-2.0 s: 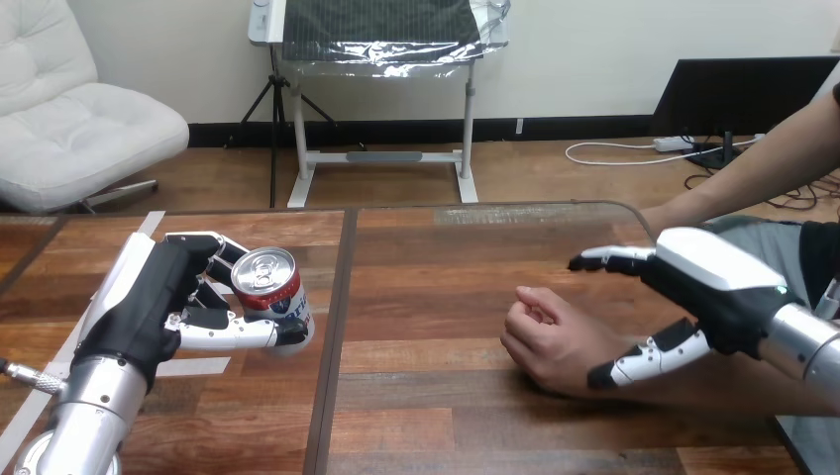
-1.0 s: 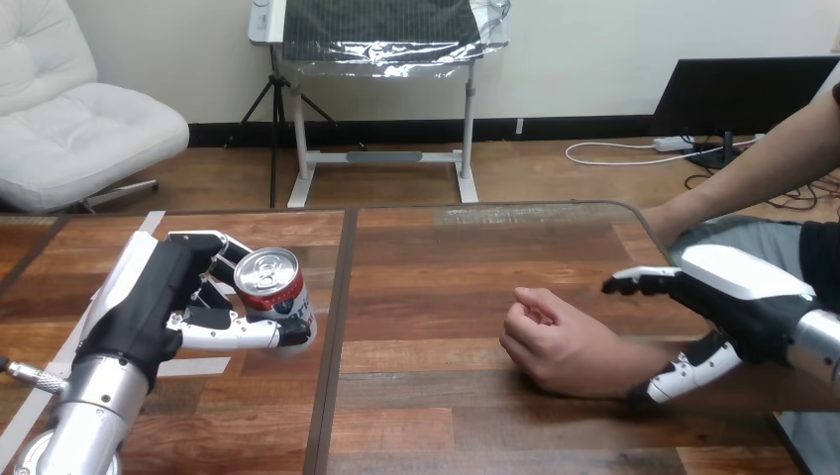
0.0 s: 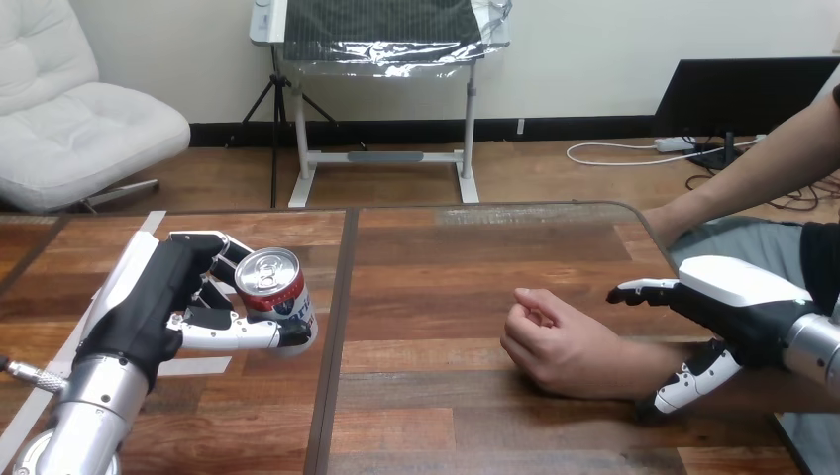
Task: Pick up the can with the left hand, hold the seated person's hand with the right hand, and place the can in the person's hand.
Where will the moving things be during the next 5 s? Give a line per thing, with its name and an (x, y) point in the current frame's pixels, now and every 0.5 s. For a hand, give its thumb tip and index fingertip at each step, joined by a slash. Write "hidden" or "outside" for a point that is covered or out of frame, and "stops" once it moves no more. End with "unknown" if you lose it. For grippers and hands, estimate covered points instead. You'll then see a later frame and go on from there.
right robot hand: (639, 416)/(608, 298) (644, 426)/(602, 308) (656, 430)/(609, 314) (658, 438)/(610, 328) (659, 441)/(614, 333) (654, 441)/(617, 337) (651, 434)/(619, 339) (648, 423)/(621, 340) (644, 416)/(623, 339) (637, 413)/(623, 337) (623, 409)/(623, 336)
human hand: (517, 291)/(539, 320) (517, 291)/(539, 321) (518, 291)/(541, 321) (517, 291)/(541, 321) (517, 293)/(541, 321) (514, 293)/(539, 323) (511, 294)/(537, 323) (508, 295)/(534, 324) (505, 294)/(532, 324) (504, 294)/(530, 324) (501, 293)/(520, 323)

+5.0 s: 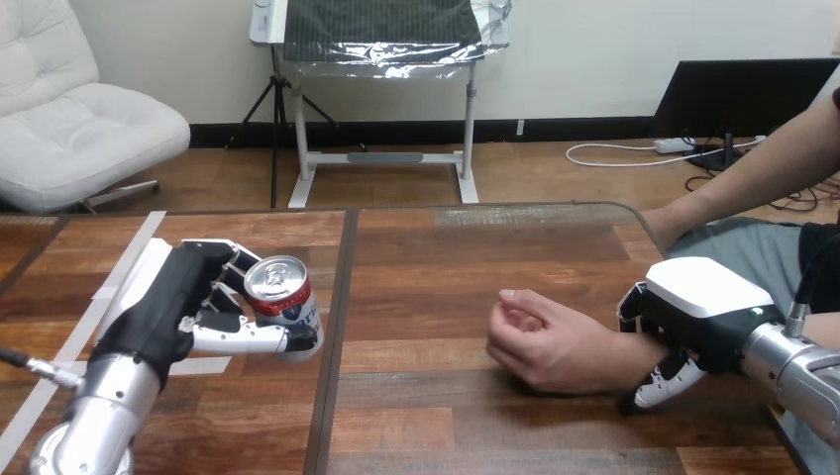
red and white drink can: (285, 308) (299, 298) (323, 285) (346, 272) (368, 262) (399, 259) (417, 257) (424, 255) (432, 253) (438, 252) (445, 255)
left robot hand: (316, 339)/(269, 268) (328, 327)/(284, 257) (351, 312)/(306, 244) (374, 299)/(329, 232) (396, 288)/(353, 222) (426, 284)/(384, 219) (444, 283)/(401, 218) (453, 281)/(408, 217) (462, 279)/(415, 217) (469, 279)/(421, 214) (473, 286)/(428, 219)
right robot hand: (623, 409)/(623, 336) (612, 405)/(616, 332) (600, 397)/(602, 327) (581, 390)/(585, 323) (561, 383)/(568, 320) (540, 372)/(550, 308) (532, 365)/(543, 302) (533, 362)/(544, 299) (534, 358)/(546, 297) (540, 359)/(551, 297) (545, 365)/(554, 303)
human hand: (501, 293)/(520, 323) (496, 285)/(450, 335) (487, 274)/(423, 352) (472, 266)/(397, 361) (458, 258)/(378, 352) (446, 240)/(363, 323) (444, 230)/(366, 305) (448, 226)/(382, 297) (453, 222)/(398, 289) (459, 222)/(403, 288) (466, 228)/(411, 289)

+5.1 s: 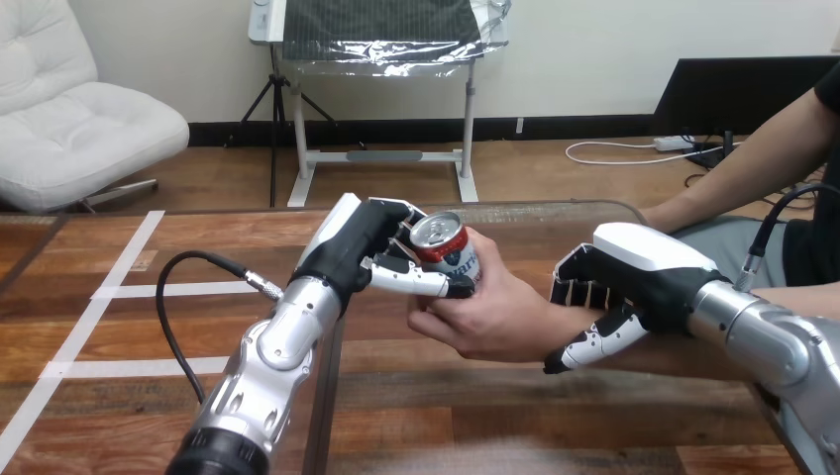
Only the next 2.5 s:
left robot hand: (474, 287)/(429, 220) (499, 274)/(436, 218) (493, 260)/(442, 213) (464, 254)/(435, 212) (432, 256)/(406, 209) (409, 253)/(386, 202)
right robot hand: (546, 366)/(554, 304) (523, 349)/(528, 279) (515, 331)/(519, 260) (517, 312)/(522, 247) (519, 296)/(523, 232) (518, 287)/(522, 222)
human hand: (467, 230)/(412, 290) (474, 229)/(417, 284) (479, 232)/(422, 279) (482, 236)/(426, 276) stops

